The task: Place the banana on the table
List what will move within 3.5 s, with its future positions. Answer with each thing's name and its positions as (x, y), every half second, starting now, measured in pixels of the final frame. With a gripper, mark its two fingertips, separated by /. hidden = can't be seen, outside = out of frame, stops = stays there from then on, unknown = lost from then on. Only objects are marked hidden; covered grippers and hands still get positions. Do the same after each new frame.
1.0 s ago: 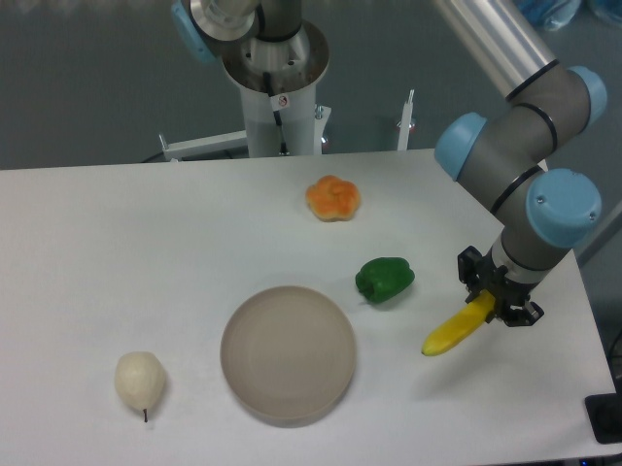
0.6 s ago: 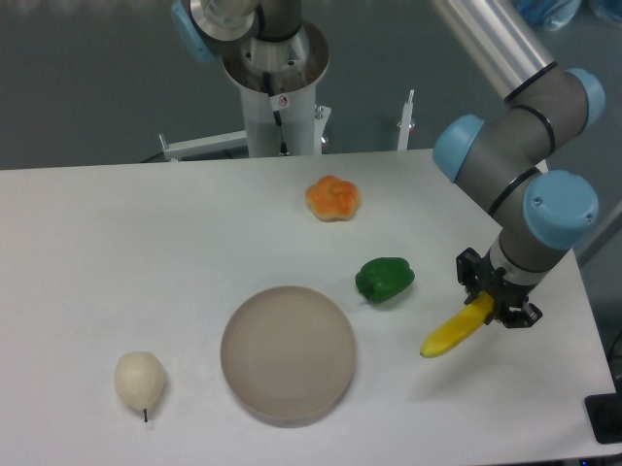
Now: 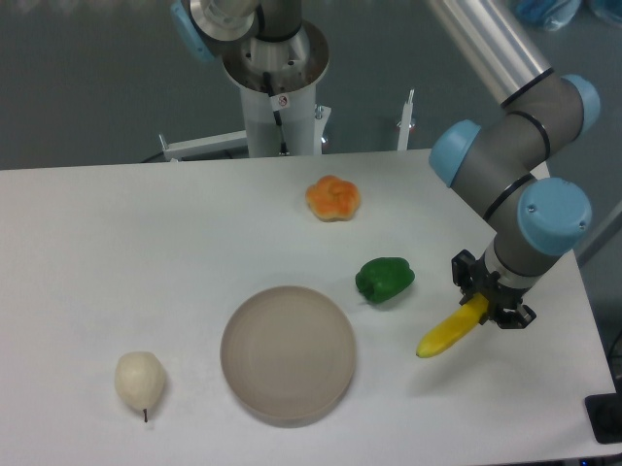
yellow banana: (465, 319) (455, 314) (453, 268) (404, 237) (298, 244) (245, 253) (212, 260) (190, 265)
gripper: (475, 312)/(474, 311) (470, 307)/(468, 306) (466, 265)/(465, 263) (434, 232)/(433, 230) (304, 241)/(303, 240) (219, 268)/(216, 264) (220, 282)/(203, 263) (239, 297)/(201, 265)

